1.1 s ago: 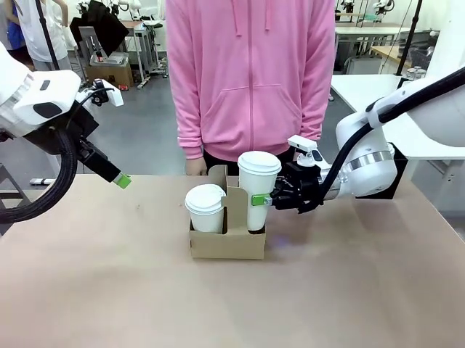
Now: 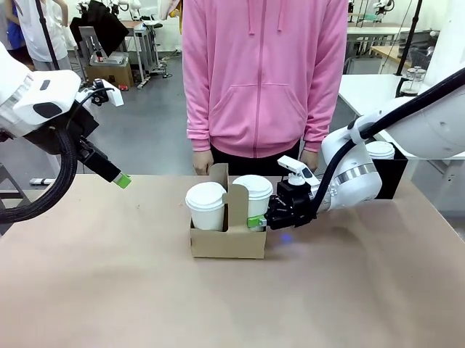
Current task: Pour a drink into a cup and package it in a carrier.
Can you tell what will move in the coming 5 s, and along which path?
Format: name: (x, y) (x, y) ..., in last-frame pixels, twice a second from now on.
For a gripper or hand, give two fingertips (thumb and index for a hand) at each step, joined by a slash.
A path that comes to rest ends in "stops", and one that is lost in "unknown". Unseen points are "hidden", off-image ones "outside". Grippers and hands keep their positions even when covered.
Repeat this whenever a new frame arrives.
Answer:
white lidded paper cup: (252, 210) (253, 212) (252, 214) (252, 214) (252, 214) (252, 214) (252, 214) (252, 214) (252, 214) (256, 199) (297, 139)
white lidded paper cup: (207, 214) (207, 215) (207, 215) (207, 215) (207, 215) (207, 215) (207, 215) (207, 215) (207, 215) (215, 200) (283, 144)
brown cardboard cup carrier: (228, 218) (229, 218) (229, 218) (229, 218) (229, 218) (229, 218) (229, 218) (229, 218) (229, 218) (235, 206) (289, 151)
hand on the left: (210, 173)/(205, 178) (209, 174)/(204, 179) (209, 174)/(204, 179) (210, 175)/(205, 180) (209, 175)/(204, 180) (209, 174)/(204, 179) (209, 174)/(203, 179) (217, 157)/(212, 163) (231, 151)/(225, 158) (243, 165)/(235, 171) (305, 106)/(300, 111)
hand on the right: (302, 170)/(305, 175) (301, 170)/(305, 175) (300, 170)/(304, 175) (299, 171)/(304, 175) (299, 173)/(304, 175) (299, 173)/(304, 175) (299, 173)/(304, 175) (299, 173)/(305, 175) (300, 171)/(303, 174) (294, 154)/(293, 160) (289, 135)/(288, 140)
robot's right gripper: (235, 208)/(248, 221) (236, 208)/(252, 224) (244, 198)/(261, 217) (269, 174)/(280, 193) (327, 153)/(327, 170) (371, 164)/(364, 179) (374, 171)/(366, 184) stops

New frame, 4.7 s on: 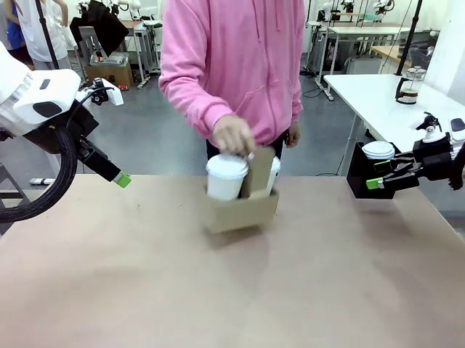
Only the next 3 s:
white lidded paper cup: (261, 183) (320, 110) (362, 99) (404, 88) (413, 86) stops
white lidded paper cup: (224, 186) (322, 116) (365, 104) (408, 92) (417, 89) stops
brown cardboard cup carrier: (242, 194) (320, 122) (367, 109) (413, 95) (423, 92) stops
hand on the left: (253, 149)/(245, 154) (340, 77)/(337, 83) (386, 72)/(387, 76) (432, 68)/(436, 69) (387, 104)/(385, 108) (338, 138)/(331, 143) (324, 146)/(318, 151)
hand on the right: (287, 141)/(288, 147) (291, 130)/(288, 135) outside outside outside outside outside

